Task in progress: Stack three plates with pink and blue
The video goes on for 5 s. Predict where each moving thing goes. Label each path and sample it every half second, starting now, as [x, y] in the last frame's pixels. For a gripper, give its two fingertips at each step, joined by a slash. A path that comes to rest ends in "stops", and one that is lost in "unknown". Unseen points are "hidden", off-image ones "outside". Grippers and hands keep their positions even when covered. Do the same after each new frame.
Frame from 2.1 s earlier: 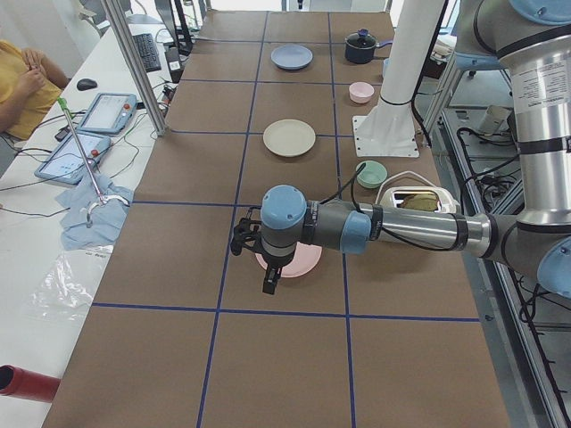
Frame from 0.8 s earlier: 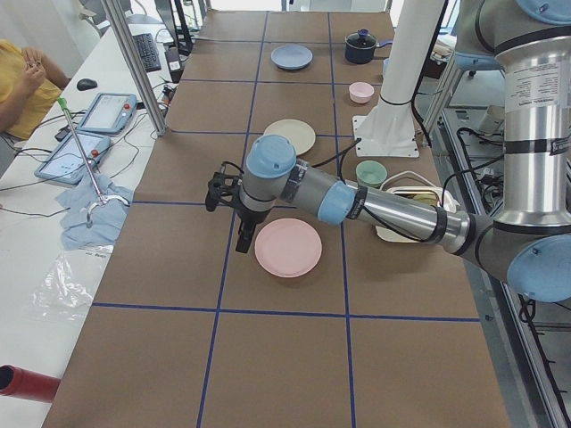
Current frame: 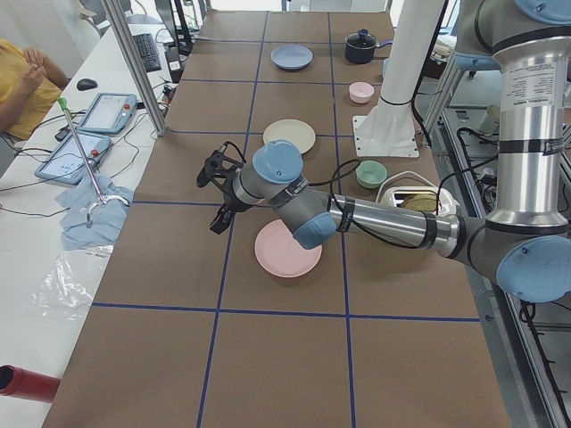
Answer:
pink plate: [288, 247] [288, 247] [288, 247] [288, 247] [288, 247] [282, 222] [275, 190] [267, 157] [275, 141] [283, 130] [286, 133]
robot's left gripper: [221, 223]/[238, 198] [231, 253]/[244, 230] [251, 276]/[261, 253] [262, 279]/[272, 258] [266, 271]/[270, 264] [269, 258]/[270, 257] [265, 225]/[265, 224] [258, 176]/[259, 175] [272, 148]/[272, 147] [280, 146]/[280, 146] [282, 151]/[284, 144]

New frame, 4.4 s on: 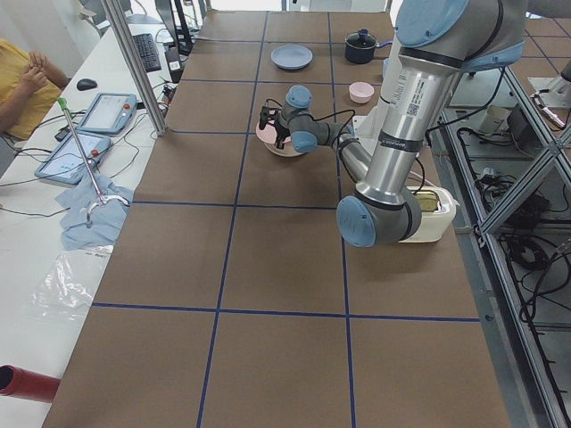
blue plate: [292, 57] [292, 57] [292, 57] [292, 57] [292, 57] [292, 57] [291, 58] [291, 60] [290, 61] [286, 76] [280, 93]
robot's left gripper: [278, 145]/[278, 145] [284, 149]/[284, 148] [272, 156]/[280, 140] [243, 204]/[263, 188] [236, 235]/[259, 220] [237, 239]/[260, 223] [237, 240]/[260, 224] [236, 243]/[259, 227] [232, 248]/[256, 232] [221, 268]/[246, 249] [235, 300]/[256, 273]
robot's right gripper: [294, 7]/[291, 2] [294, 7]/[291, 2] [294, 9]/[292, 4] [299, 17]/[298, 12] [298, 34]/[298, 28] [294, 47]/[294, 41] [295, 51]/[294, 46] [293, 51]/[293, 50] [288, 53]/[288, 52] [269, 57]/[270, 57] [270, 68]/[270, 68]

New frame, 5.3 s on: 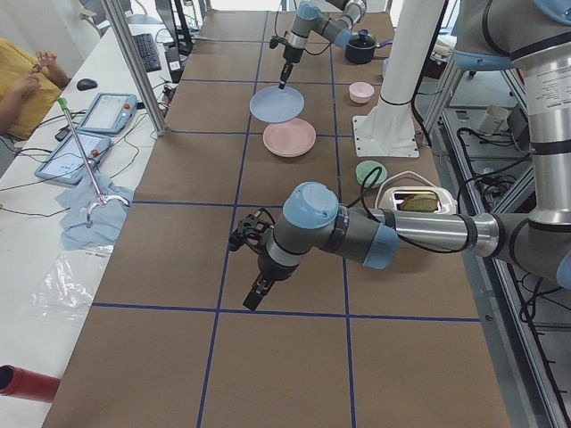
blue plate: [277, 104] [282, 121] [285, 127] [287, 131] [289, 135] stops
robot's left gripper: [249, 305]/[268, 277] [251, 304]/[270, 276] [252, 304]/[270, 276] [253, 306]/[271, 276] [267, 311]/[279, 279] [271, 310]/[284, 279] stops
robot's right gripper: [281, 90]/[282, 90] [288, 108]/[288, 108] [291, 114]/[291, 113] [285, 107]/[288, 99] [263, 73]/[264, 65] [255, 37]/[253, 28] [274, 23]/[271, 16] [290, 19]/[288, 11] [292, 15]/[290, 7] stops

